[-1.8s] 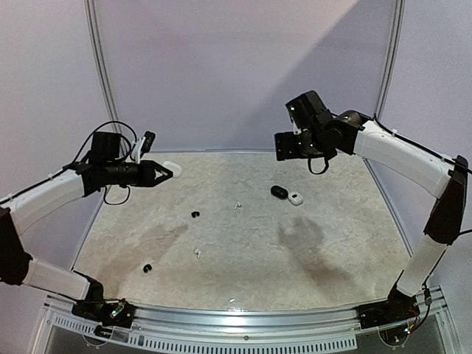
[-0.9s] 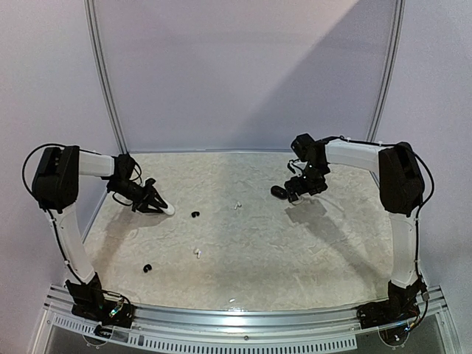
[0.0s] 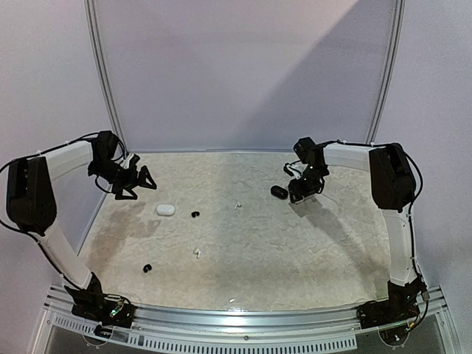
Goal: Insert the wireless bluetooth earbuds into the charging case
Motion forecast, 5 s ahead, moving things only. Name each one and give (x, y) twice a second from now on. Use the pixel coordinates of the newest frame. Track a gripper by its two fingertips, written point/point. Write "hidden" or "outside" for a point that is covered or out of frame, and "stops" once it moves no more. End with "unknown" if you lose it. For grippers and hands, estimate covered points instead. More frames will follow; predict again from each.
cream charging case with black button: (297, 198) hidden hidden (179, 165) (173, 167) (165, 176) (163, 183) (162, 188) (176, 173) (180, 182) (181, 188)
robot's left gripper: (136, 197)/(155, 186) (131, 178)/(148, 174) (156, 167)/(164, 179) (171, 171)/(173, 179) (173, 170)/(174, 173) (161, 177)/(160, 186) (160, 184)/(158, 193) (160, 188)/(157, 198) (163, 185)/(160, 212) (171, 180)/(168, 200) (176, 185)/(173, 200)
robot's right gripper: (291, 201)/(301, 197) (295, 205)/(303, 199) (218, 173)/(227, 154) (174, 181)/(181, 159) (174, 179)/(180, 157) (174, 206)/(189, 160) (169, 198)/(176, 175) (169, 197)/(171, 189) (182, 179)/(185, 171) (188, 198)/(191, 189) (188, 197)/(190, 188)

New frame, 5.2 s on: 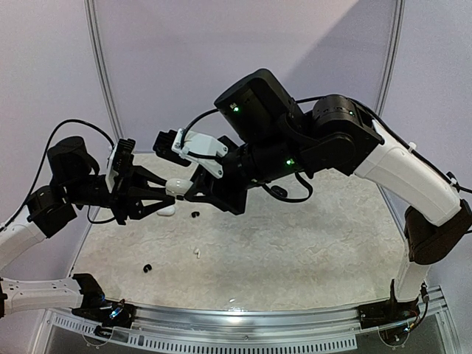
cream charging case with black button: (180, 189) (180, 189) (179, 191) (176, 194) (178, 197) (181, 202) (183, 199) (177, 189) (175, 188) stops
robot's left gripper: (175, 189)/(173, 200) (176, 190)/(174, 200) (175, 190)/(173, 200) (170, 192)/(170, 203) (170, 200)/(170, 211) (175, 206)/(174, 215) (177, 204)/(177, 211) (169, 193)/(171, 198) stops
robot's right gripper: (188, 197)/(190, 188) (188, 198)/(190, 189) (180, 200)/(186, 180) (180, 201)/(186, 182) (181, 189)/(188, 172) (183, 189)/(192, 172) (178, 159)/(193, 145) (227, 155)/(244, 153) (232, 194)/(247, 192) (235, 201)/(245, 199) (238, 204)/(246, 201)

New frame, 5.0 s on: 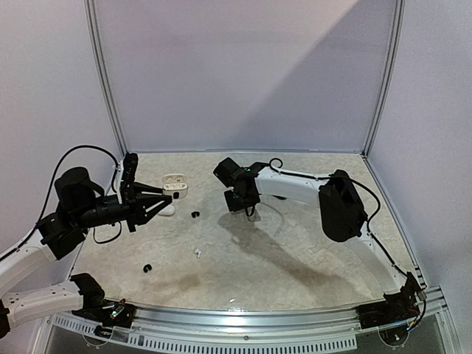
cream charging case with black button: (175, 186) (174, 186) (174, 186) (170, 184) (169, 167) (164, 156) (155, 160) (156, 163) stops
robot's left gripper: (168, 193)/(170, 198) (168, 193)/(170, 198) (167, 193)/(169, 198) (164, 190)/(166, 196) (163, 170)/(166, 178) (156, 163)/(159, 169) (150, 169)/(154, 174) (150, 171)/(154, 176) (151, 172)/(155, 178) stops
robot's right gripper: (238, 204)/(246, 201) (236, 207)/(245, 203) (238, 205)/(244, 203) (238, 204)/(242, 203) (230, 125)/(230, 125) (211, 148)/(216, 146) (202, 218)/(217, 209) (209, 231)/(216, 215) (210, 243)/(210, 225) (214, 241)/(216, 228) (219, 247)/(222, 236)

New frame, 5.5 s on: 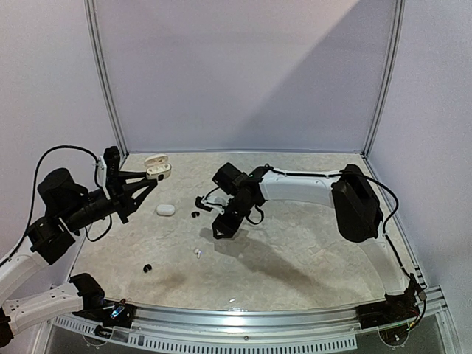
cream charging case with black button: (158, 167) (159, 173) (159, 173) (159, 173) (159, 173) (160, 173) (161, 176) (164, 180) (166, 178) (164, 173) (164, 170)
robot's left gripper: (152, 175)/(156, 181) (153, 180)/(157, 186) (153, 181)/(157, 187) (153, 181)/(157, 187) (154, 181)/(157, 187) (154, 181)/(157, 187) (155, 182)/(159, 190) (156, 184)/(159, 193) (161, 185)/(163, 192) (159, 178)/(161, 184) (158, 175)/(160, 181)
robot's right gripper: (216, 237)/(223, 226) (216, 236)/(224, 225) (215, 228)/(224, 218) (213, 239)/(221, 229) (215, 236)/(219, 232) (216, 236)/(219, 232) (212, 202)/(215, 198) (235, 195)/(239, 192) (221, 147)/(226, 145) (164, 141)/(168, 135) (160, 148)/(163, 141)

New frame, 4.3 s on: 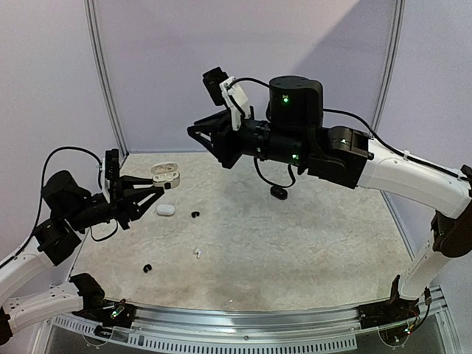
cream charging case with black button: (166, 176) (162, 169) (165, 171) (166, 172) (167, 172) (167, 172) (166, 171) (165, 166) (154, 157) (153, 164) (156, 165)
robot's left gripper: (161, 182)/(162, 189) (158, 175)/(160, 181) (160, 176)/(161, 183) (161, 178)/(162, 185) (161, 178)/(162, 184) (161, 177)/(162, 184) (161, 177)/(162, 184) (160, 173)/(161, 178) (151, 165)/(153, 169) (148, 172)/(150, 177) (151, 172)/(154, 178)
robot's right gripper: (189, 132)/(194, 128) (159, 144)/(163, 138) (162, 158)/(165, 151) (164, 163)/(166, 156) (165, 166)/(167, 159) (166, 167)/(168, 160) (165, 172)/(169, 160) (159, 165)/(165, 145) (188, 113)/(205, 104) (179, 152)/(192, 141) (162, 154)/(174, 141)

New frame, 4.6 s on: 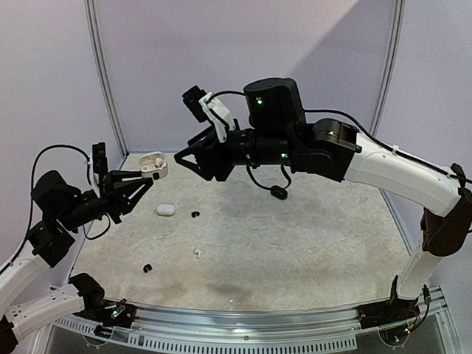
cream charging case with black button: (153, 166) (156, 165) (159, 165) (161, 165) (162, 166) (163, 166) (164, 167) (164, 166) (160, 160) (150, 141) (149, 139)
white earbud: (159, 162) hidden hidden hidden hidden hidden hidden hidden (165, 156) (155, 135) (155, 133)
robot's left gripper: (149, 174)/(151, 179) (152, 172)/(155, 178) (154, 171)/(158, 177) (154, 171)/(158, 176) (155, 171)/(158, 177) (155, 172)/(158, 177) (156, 172)/(159, 178) (156, 172)/(159, 178) (156, 171)/(158, 176) (146, 150)/(146, 155) (147, 149)/(147, 154)
robot's right gripper: (175, 160)/(188, 146) (163, 155)/(175, 143) (159, 153)/(172, 144) (157, 158)/(167, 151) (156, 162)/(167, 155) (160, 162)/(166, 158) (163, 159)/(165, 157) (156, 159)/(162, 154) (170, 137)/(191, 115) (173, 154)/(184, 140) (158, 153)/(164, 144)

